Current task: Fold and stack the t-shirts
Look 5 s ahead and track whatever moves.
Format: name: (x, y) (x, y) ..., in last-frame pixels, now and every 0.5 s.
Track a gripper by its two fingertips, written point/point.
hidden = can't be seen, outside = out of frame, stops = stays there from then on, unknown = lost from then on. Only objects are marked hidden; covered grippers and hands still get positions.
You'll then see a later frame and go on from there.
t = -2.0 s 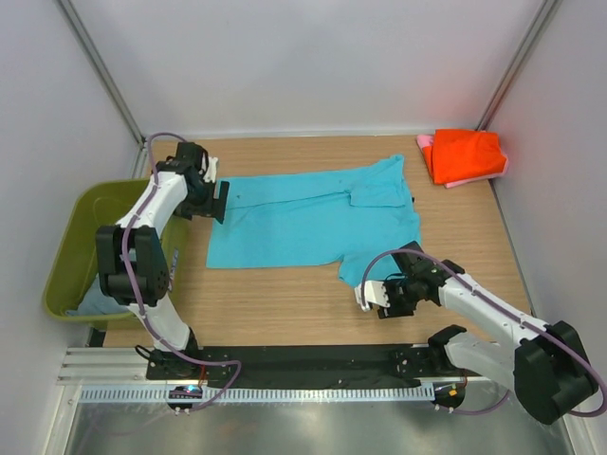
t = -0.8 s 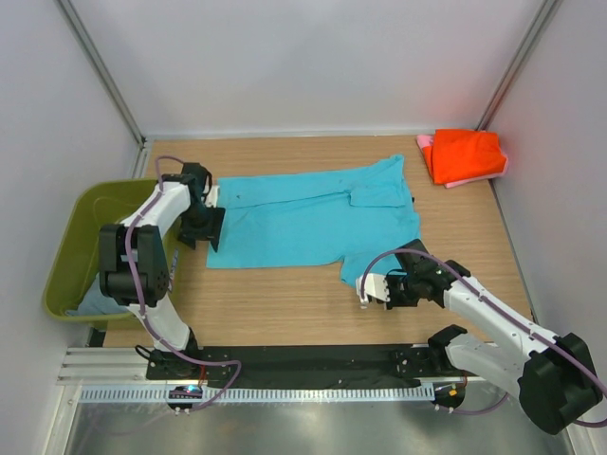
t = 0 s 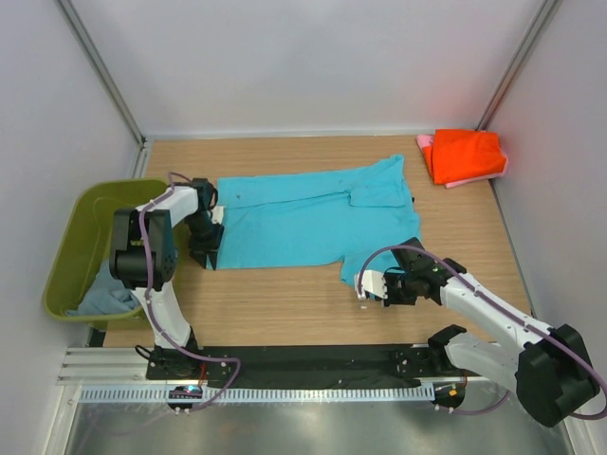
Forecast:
turquoise t-shirt: (322, 219) (322, 219) (322, 212) (320, 201) (320, 198) stops
robot's left gripper: (207, 268)/(215, 268) (212, 266)/(212, 266) (215, 232)/(215, 232) (221, 203)/(221, 203) (218, 187)/(218, 187) (209, 188)/(221, 189) (224, 186)/(237, 186) (242, 211)/(253, 210) (242, 212)/(253, 211) (236, 201)/(254, 201) (232, 215)/(257, 217)
robot's right gripper: (389, 297)/(389, 297) (391, 287)/(391, 287) (397, 214)/(397, 214) (392, 160)/(392, 160) (386, 148)/(387, 148) (384, 149)/(392, 139) (376, 158)/(390, 152) (370, 190)/(381, 187) (359, 171)/(369, 169) (368, 157)/(381, 154) (374, 182)/(387, 180)

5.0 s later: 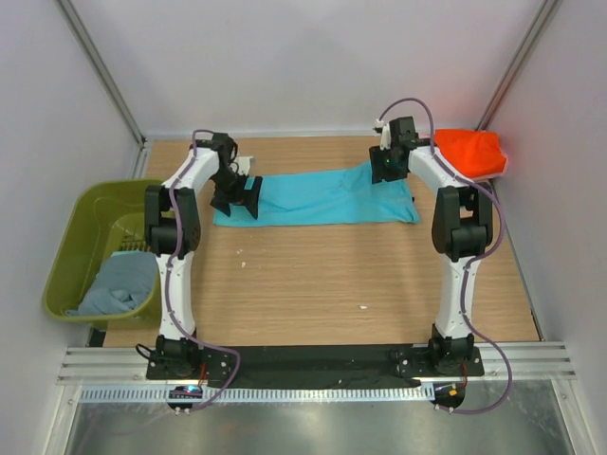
turquoise t-shirt: (321, 196) (319, 195) (319, 196) (320, 198) (325, 205) (329, 224) (333, 226) (339, 225) (335, 227) (327, 227) (328, 227)
robot's left gripper: (232, 215)/(257, 217) (229, 222)/(254, 230) (245, 245)/(269, 260) (253, 254)/(258, 258) (271, 265)/(271, 265) (304, 292)/(304, 292) (314, 299)/(314, 299) (320, 304)/(320, 304) (326, 306)/(326, 306) (332, 308)/(332, 308) (339, 307)/(339, 307)
robot's right gripper: (374, 182)/(387, 180) (370, 183)/(383, 181) (357, 156)/(373, 154) (358, 155)/(374, 153) (359, 156)/(375, 154) (342, 152)/(358, 149) (339, 146)/(356, 144) (371, 161)/(388, 161) (355, 165)/(370, 165) (328, 160)/(343, 158) (328, 155)/(343, 154)

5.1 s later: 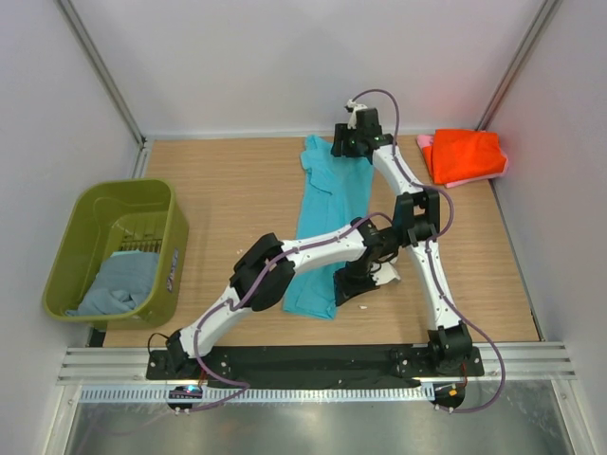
robot's left gripper: (339, 306)/(339, 306) (344, 284)/(353, 313) (302, 228)/(325, 246) (285, 206)/(306, 204) (287, 212)/(305, 210) (284, 209)/(301, 206) (279, 217)/(297, 214) (270, 217)/(293, 216) (260, 258)/(279, 247) (265, 296)/(281, 285) (276, 306)/(291, 298)
robot's right gripper: (330, 154)/(345, 153) (334, 139)/(352, 138) (362, 166)/(377, 172) (355, 217)/(369, 227) (368, 178)/(381, 186) (366, 165)/(379, 170) (360, 157)/(365, 159) (344, 152)/(355, 155) (357, 191)/(371, 199) (354, 291)/(368, 300) (349, 298)/(362, 306)

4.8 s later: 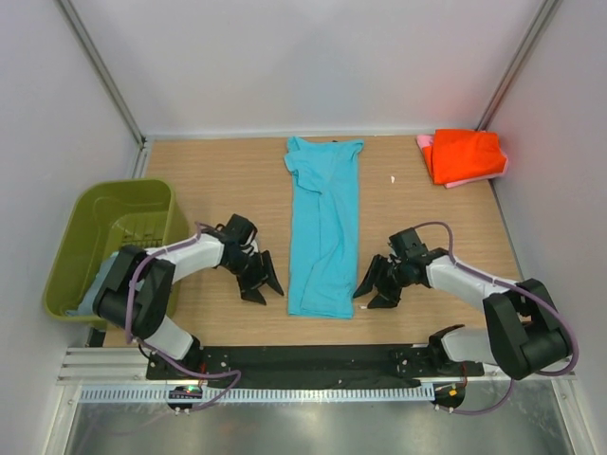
turquoise t-shirt: (323, 226) (323, 226) (323, 226) (325, 216) (325, 201) (324, 192) (324, 191) (324, 191) (325, 192) stops
robot's left gripper: (267, 302)/(282, 293) (281, 305)/(296, 297) (289, 306)/(295, 302) (296, 295)/(296, 295) (297, 235)/(297, 235) (297, 202)/(297, 202) (283, 207)/(302, 196) (286, 240)/(300, 226) (293, 248)/(305, 236) (295, 248)/(302, 241) (297, 246)/(297, 246)
robot's right gripper: (354, 296)/(368, 306) (347, 301)/(358, 309) (347, 308)/(351, 310) (353, 298)/(353, 299) (357, 232)/(357, 233) (349, 196)/(350, 197) (357, 191)/(368, 198) (355, 241)/(366, 249) (352, 238)/(362, 247) (351, 234)/(360, 242) (356, 246)/(357, 246)

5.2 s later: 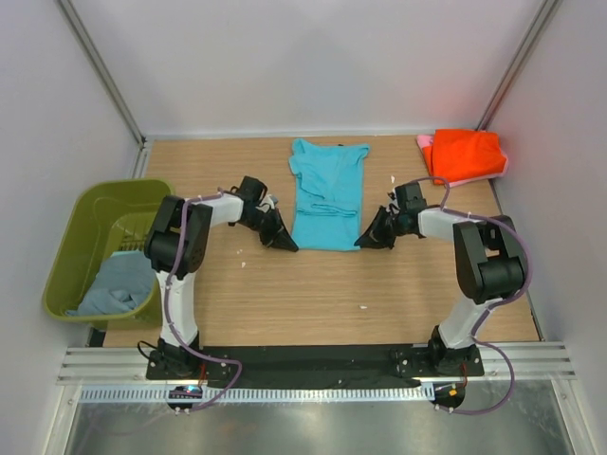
turquoise t-shirt: (328, 195) (324, 197) (323, 194) (323, 193) (323, 191) (323, 189) (323, 189) (322, 190) (321, 191) (328, 197) (379, 186)
robot's left gripper: (297, 249)/(297, 249) (304, 230)/(304, 230) (300, 225)/(300, 225) (300, 187)/(300, 187) (283, 159)/(303, 154) (301, 179)/(312, 170) (317, 203)/(326, 193) (316, 205)/(325, 194) (315, 205)/(324, 194) (303, 193)/(316, 186) (275, 186)/(290, 182)
robot's right gripper: (357, 245)/(357, 245) (362, 231)/(362, 231) (363, 215)/(363, 215) (355, 189)/(355, 189) (347, 154)/(360, 160) (354, 176)/(367, 184) (352, 173)/(363, 181) (337, 174)/(347, 181) (336, 182)/(340, 184) (348, 187)/(349, 187) (399, 169)/(401, 168)

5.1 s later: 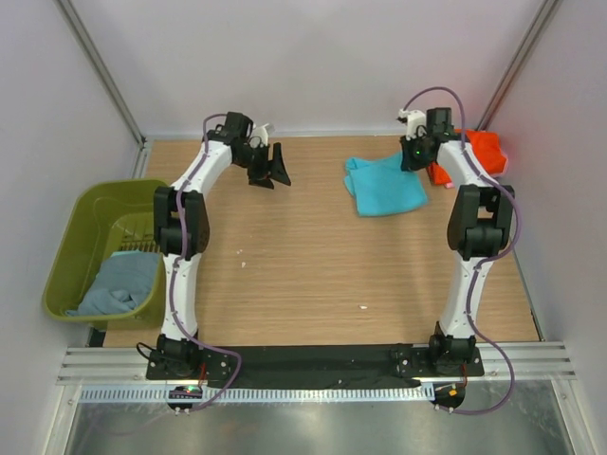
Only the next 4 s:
turquoise t-shirt: (385, 185) (422, 167) (456, 151) (465, 144) (463, 149) stops
robot's left gripper: (276, 187)/(290, 183) (282, 194)/(297, 191) (290, 199)/(306, 199) (290, 202)/(307, 203) (283, 201)/(307, 205) (248, 150)/(280, 157) (228, 145)/(262, 158) (155, 167)/(193, 182) (130, 192)/(173, 202)
robot's right gripper: (404, 168)/(406, 168) (450, 134)/(452, 133) (473, 131)/(475, 131) (488, 121)/(490, 120) (488, 116)/(511, 113) (424, 91)/(458, 88) (380, 173)/(403, 175) (380, 192)/(403, 196) (402, 190)/(434, 196)

